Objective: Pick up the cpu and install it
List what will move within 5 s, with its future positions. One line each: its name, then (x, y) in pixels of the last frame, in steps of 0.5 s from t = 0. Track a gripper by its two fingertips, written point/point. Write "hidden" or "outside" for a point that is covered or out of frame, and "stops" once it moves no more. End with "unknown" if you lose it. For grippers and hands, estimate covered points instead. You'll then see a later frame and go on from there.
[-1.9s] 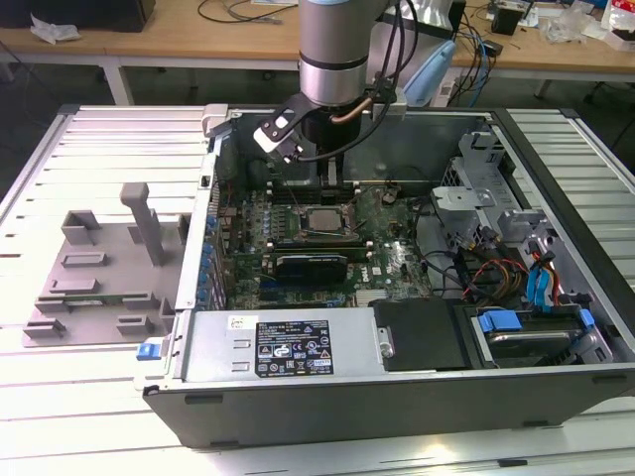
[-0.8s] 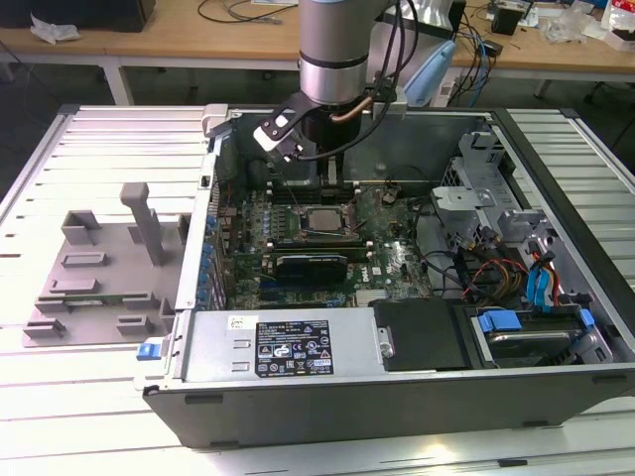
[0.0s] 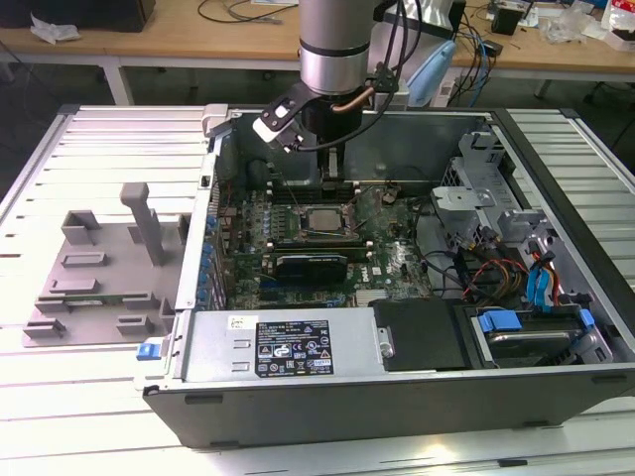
gripper: (328, 199)/(328, 198) (328, 198)/(328, 198) (328, 196)/(328, 196) (329, 192)/(329, 191) (330, 186)/(330, 186) (330, 182)/(330, 182) (339, 182)/(339, 182) (352, 182)/(352, 182) (366, 182)/(366, 181) (378, 181)/(378, 181) (392, 182)/(392, 182)

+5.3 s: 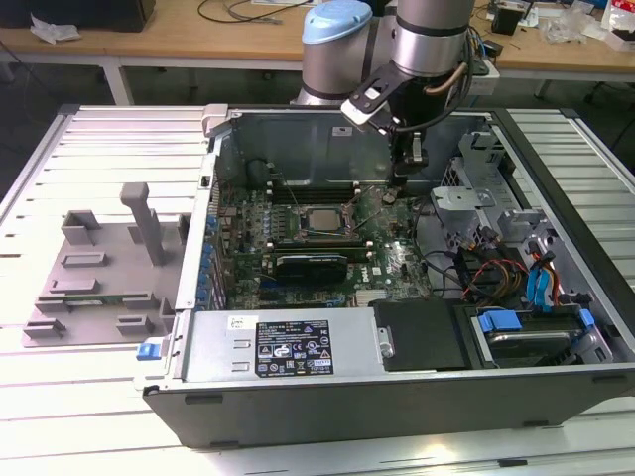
metal CPU socket load plate: (365, 207) (365, 207) (365, 207) (365, 207) (364, 206) (356, 204) (334, 213) (326, 219) stops
gripper: (395, 186)/(395, 185) (394, 191)/(394, 190) (391, 198)/(391, 197) (389, 202)/(389, 201) (383, 202)/(383, 201) (374, 201)/(374, 201) (357, 200)/(357, 200) (346, 200)/(346, 200) (344, 201)/(344, 201) (336, 204)/(336, 204) (333, 206)/(333, 206)

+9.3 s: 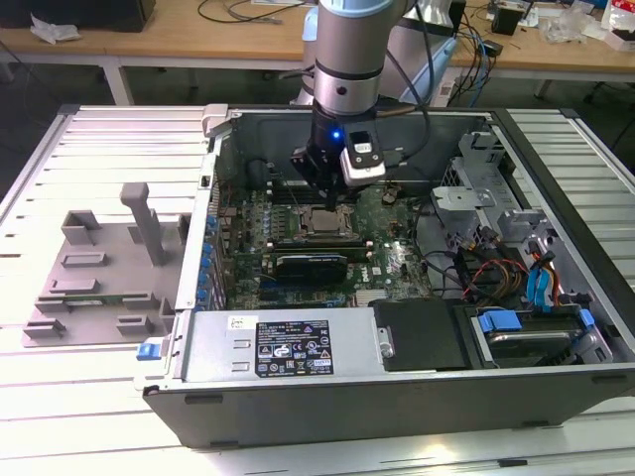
gripper: (332, 209)/(331, 209) (332, 210)/(331, 210) (332, 210)/(331, 210) (332, 211)/(332, 211) (332, 212)/(332, 212) (325, 213)/(325, 213) (320, 214)/(320, 214) (315, 218)/(314, 218) (310, 220)/(310, 220) stops

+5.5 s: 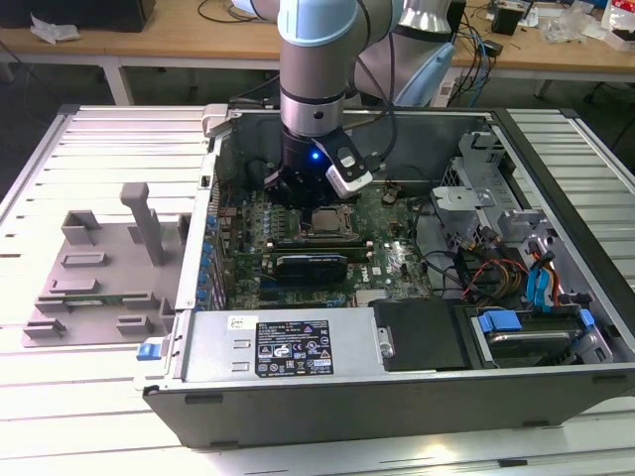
gripper: (307, 224)/(306, 224) (307, 224)/(307, 224) (308, 226)/(307, 226) (308, 225)/(307, 226) (308, 223)/(307, 223) (308, 218)/(308, 218) (308, 212)/(308, 212) (311, 212)/(311, 212) (324, 212)/(324, 212) (331, 212)/(331, 212) (331, 212)/(331, 212)

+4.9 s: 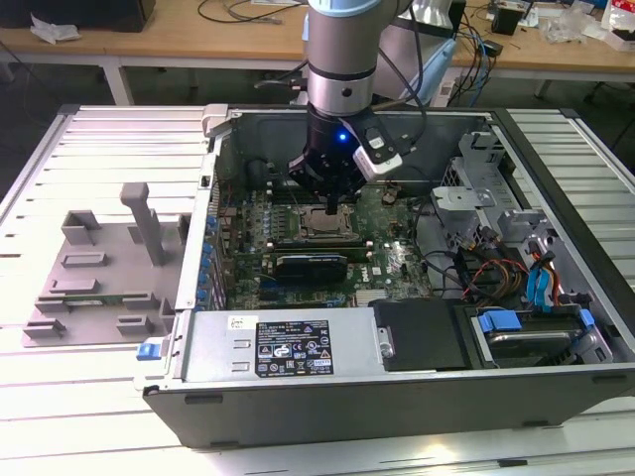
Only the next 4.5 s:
gripper: (331, 212)/(331, 212) (331, 212)/(331, 212) (331, 212)/(331, 212) (331, 210)/(331, 210) (332, 207)/(331, 207) (322, 207)/(322, 207) (312, 207)/(311, 208) (301, 207)/(301, 207) (301, 205)/(300, 205) (296, 204)/(296, 204)

